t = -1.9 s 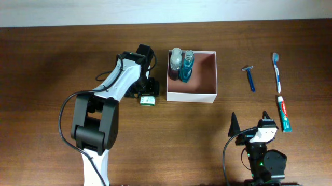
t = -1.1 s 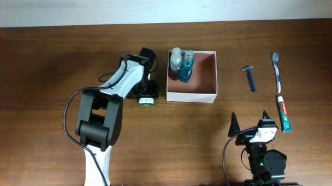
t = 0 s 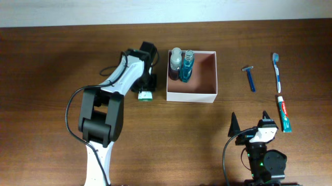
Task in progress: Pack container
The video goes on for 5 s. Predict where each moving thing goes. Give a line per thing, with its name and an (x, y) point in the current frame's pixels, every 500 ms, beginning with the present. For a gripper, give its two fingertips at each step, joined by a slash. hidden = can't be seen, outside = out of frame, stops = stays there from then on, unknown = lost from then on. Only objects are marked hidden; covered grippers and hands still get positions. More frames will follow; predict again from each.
green and white soap box: (145, 91) (144, 49) hidden hidden hidden (211, 62) (208, 71) (207, 73) (204, 77) (202, 75) (202, 73)
robot's left gripper: (141, 91)/(151, 91) (138, 44)/(150, 43) (160, 8)/(174, 9) (190, 20)/(204, 23) (203, 40)/(216, 44) (205, 55)/(217, 60) (202, 66)/(213, 70) (200, 69)/(211, 72) (198, 73)/(210, 76) (197, 73)/(210, 77) (201, 62)/(217, 67)

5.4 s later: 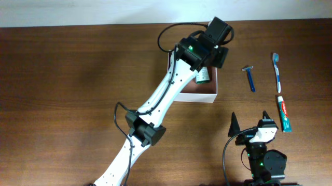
robot's left gripper: (202, 49)/(220, 55) (138, 16)/(166, 17) (59, 39)/(88, 32) (42, 50)/(68, 41) stops
robot's right gripper: (234, 113)/(261, 112) (234, 113)/(261, 112) (234, 113)/(261, 112) (234, 113)/(261, 112) (235, 112)/(262, 111) (239, 108)/(271, 103) (265, 94)/(308, 92) (302, 97)/outside (286, 75)/outside (297, 70)/outside (314, 95)/outside

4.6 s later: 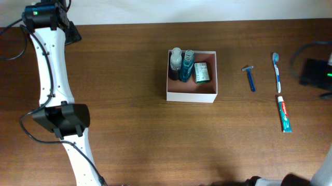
teal and red toothpaste tube: (284, 115) (284, 115) (284, 115) (284, 115) (284, 115) (284, 115) (284, 115) (284, 115) (283, 115) (283, 115) (272, 88)
robot's right gripper: (308, 77)/outside (310, 97)/outside (301, 100)/(327, 105) (282, 93)/(307, 92) (278, 103)/(303, 101) (271, 110)/(294, 109) (268, 113)/(291, 112) (273, 111)/(285, 111) (277, 114)/(282, 114) (280, 114)/(280, 114) (274, 89)/(274, 89)

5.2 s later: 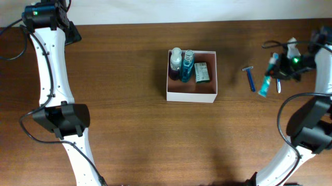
teal and red toothpaste tube: (268, 78) (219, 61) (205, 67) (202, 72) (199, 76) stops
robot's right gripper: (264, 73)/(264, 73) (216, 58)/(216, 58) (204, 63)/(207, 62) (207, 63)/(213, 62) (246, 64)/(259, 65) (253, 70)/(267, 69) (250, 74)/(263, 73) (247, 80)/(260, 80) (247, 78)/(260, 77) (244, 84)/(256, 84) (245, 85)/(257, 85)

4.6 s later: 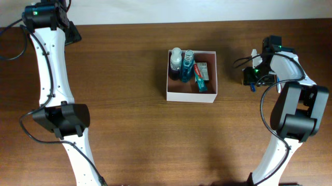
teal and red toothpaste tube: (199, 76) (199, 76) (199, 76) (199, 76) (199, 76) (199, 76) (199, 76) (198, 77) (194, 78) stops
blue razor: (250, 78) (251, 78) (252, 79) (250, 73) (244, 52) (225, 53) (214, 60) (206, 72) (203, 78) stops
robot's right gripper: (244, 84)/(256, 84) (245, 85)/(257, 85) (251, 84)/(252, 84) (248, 81)/(248, 81) (245, 53)/(246, 53) (220, 60)/(221, 60) (213, 61)/(213, 61) (207, 69)/(212, 70) (230, 51)/(240, 54) (274, 57)/(289, 59) (274, 74)/(289, 76)

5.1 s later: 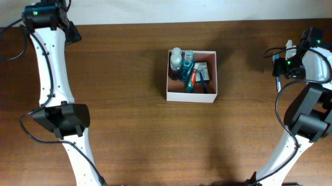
blue and white toothbrush: (277, 72) (277, 72) (276, 72) (274, 71) (272, 42) (242, 43) (219, 48) (215, 49) (223, 50) (231, 58) (220, 60)
robot's right gripper: (273, 74)/(289, 76) (272, 75)/(286, 77) (272, 78)/(281, 79) (274, 79)/(274, 79) (271, 45)/(271, 45) (237, 49)/(237, 49) (213, 55)/(213, 55) (214, 55)/(214, 55) (227, 48)/(227, 48) (231, 68)/(231, 69) (216, 67)/(216, 67)

